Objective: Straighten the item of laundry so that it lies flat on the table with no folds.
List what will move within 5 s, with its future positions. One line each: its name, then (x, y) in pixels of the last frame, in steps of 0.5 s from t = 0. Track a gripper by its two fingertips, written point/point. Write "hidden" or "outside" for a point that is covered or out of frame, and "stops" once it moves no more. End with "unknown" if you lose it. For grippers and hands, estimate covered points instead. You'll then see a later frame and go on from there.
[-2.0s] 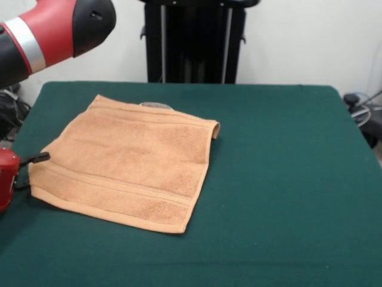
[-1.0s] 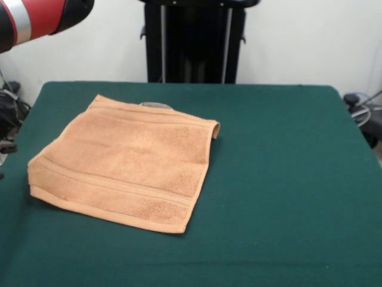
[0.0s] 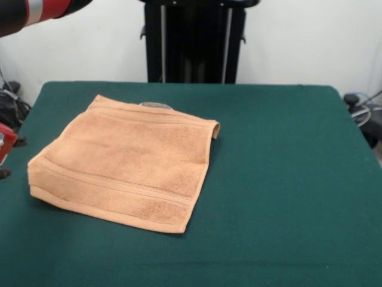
gripper: (26, 145)/(14, 168) (30, 133)/(17, 156) (52, 112)/(37, 134) (90, 81)/(73, 102) (114, 50)/(96, 70) (141, 34)/(124, 54) (162, 34)/(145, 53) (184, 27)/(169, 47) (212, 19)/(199, 39) (232, 23)/(220, 42) (247, 27)/(236, 42)

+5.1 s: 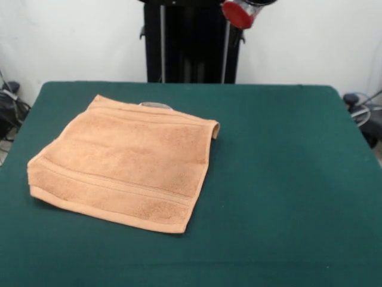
gripper: (249, 27)/(238, 42) (250, 33)/(239, 46) (238, 35)/(226, 47) (227, 35)/(215, 46) (224, 34)/(212, 44) (226, 37)/(214, 45) (229, 41)/(216, 48) (229, 42)/(217, 49) (226, 44)/(214, 50) (230, 45)/(218, 52) (235, 61)/(223, 67)

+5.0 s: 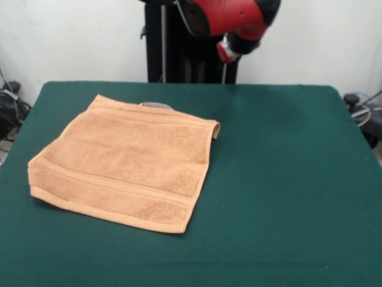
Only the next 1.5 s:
gripper: (235, 60)/(223, 67) (237, 72)/(225, 78) (234, 78)/(222, 84) (233, 80)/(221, 86)

